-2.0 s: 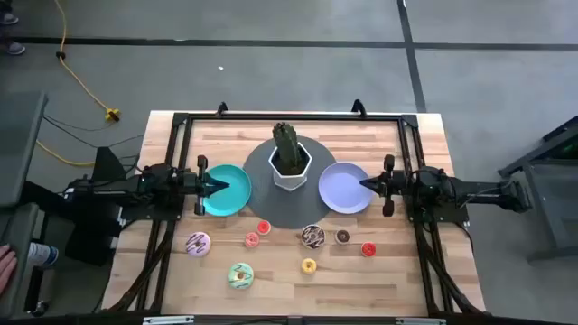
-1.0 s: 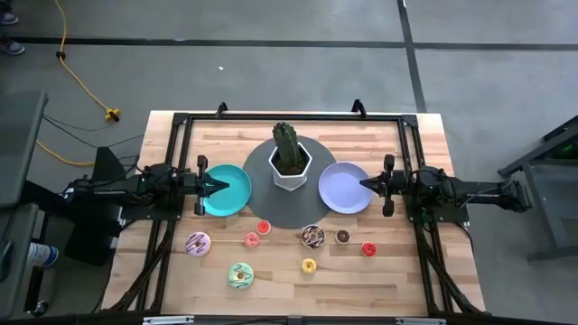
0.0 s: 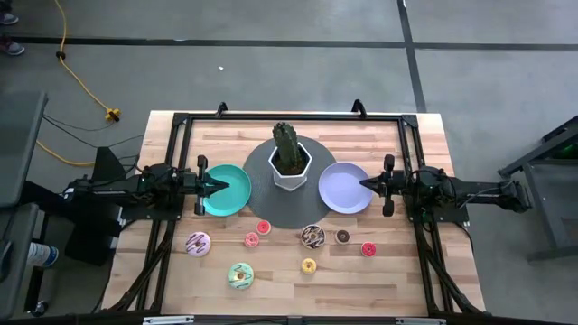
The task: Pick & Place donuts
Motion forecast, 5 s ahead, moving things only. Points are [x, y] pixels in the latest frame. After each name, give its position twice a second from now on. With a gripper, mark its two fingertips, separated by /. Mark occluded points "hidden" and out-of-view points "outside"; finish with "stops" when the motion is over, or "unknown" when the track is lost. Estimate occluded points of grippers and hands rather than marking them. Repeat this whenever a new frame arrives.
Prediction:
robot's left gripper: [229, 186]/[229, 186] [229, 184]/[229, 184] [228, 192]/[228, 192] [228, 189]/[228, 189] [222, 177]/[222, 177] [204, 206]/[204, 206] [184, 232]/[184, 232] [190, 245]/[190, 245] [196, 252]/[196, 252] [199, 252]/[201, 255] [198, 245]/[204, 255]

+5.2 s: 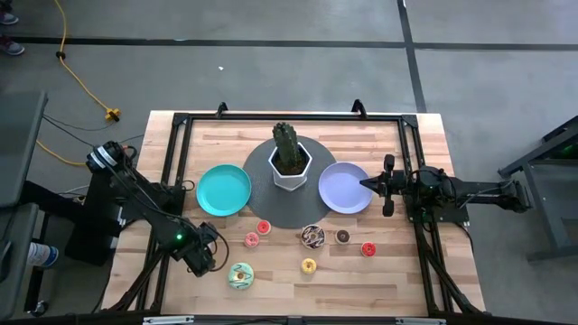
robot's left gripper: [199, 245]/[204, 255] [200, 245]/[205, 256] [200, 246]/[205, 256] [200, 247]/[205, 258] [201, 249]/[204, 255] [200, 251]/[202, 258] [208, 246]/[209, 253] [225, 219]/[225, 227] [231, 198]/[231, 205] [228, 180]/[232, 185] [222, 180]/[227, 183]

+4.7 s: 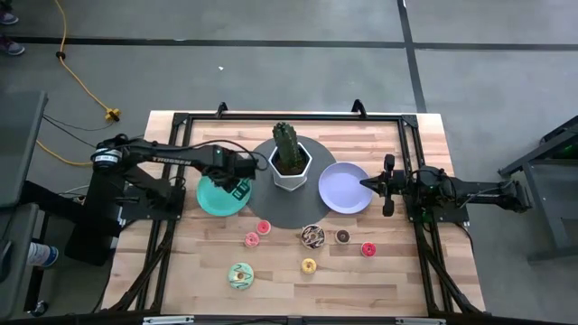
robot's left gripper: [225, 179]/[230, 183] [220, 180]/[225, 183] [219, 180]/[225, 183] [218, 178]/[225, 181] [219, 178]/[227, 181] [217, 177]/[229, 182] [221, 175]/[233, 181] [229, 177]/[239, 184] [232, 197]/[238, 208] [240, 229]/[239, 243] [221, 264]/[214, 279]

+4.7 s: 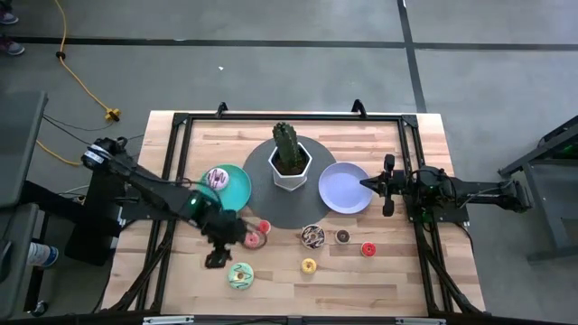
robot's left gripper: [235, 245]/[231, 260] [210, 273]/[203, 289] [204, 295]/[198, 313] [222, 307]/[214, 323] [238, 292]/[236, 309] [242, 282]/[249, 296] [244, 279]/[252, 292] stops

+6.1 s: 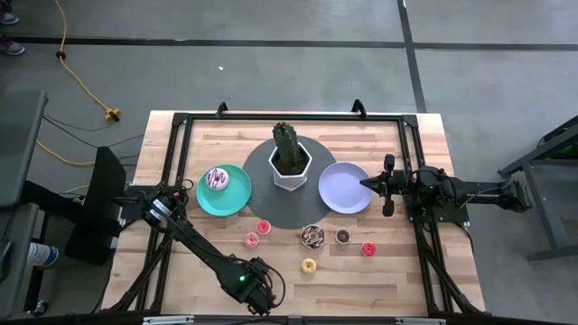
robot's left gripper: [243, 282]/[249, 290] [243, 275]/[249, 283] [252, 253]/[258, 261] [252, 226]/[257, 234] [233, 209]/[238, 216] [222, 202]/[227, 209] [219, 201]/[223, 208] stops

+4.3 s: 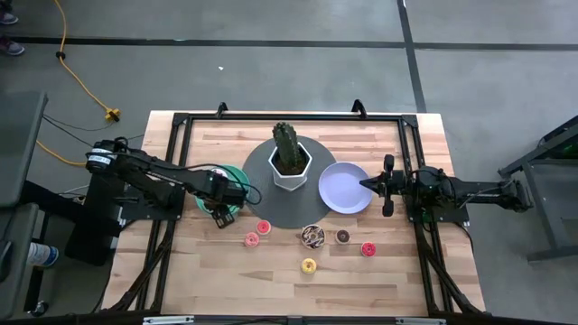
robot's left gripper: [218, 203]/[222, 211] [217, 201]/[222, 211] [216, 199]/[223, 212] [218, 195]/[224, 209] [226, 194]/[232, 208] [240, 210]/[243, 226] [257, 232]/[258, 249] [293, 248]/[288, 266] [305, 242]/[296, 257] [314, 240]/[303, 253] [316, 239]/[304, 251]

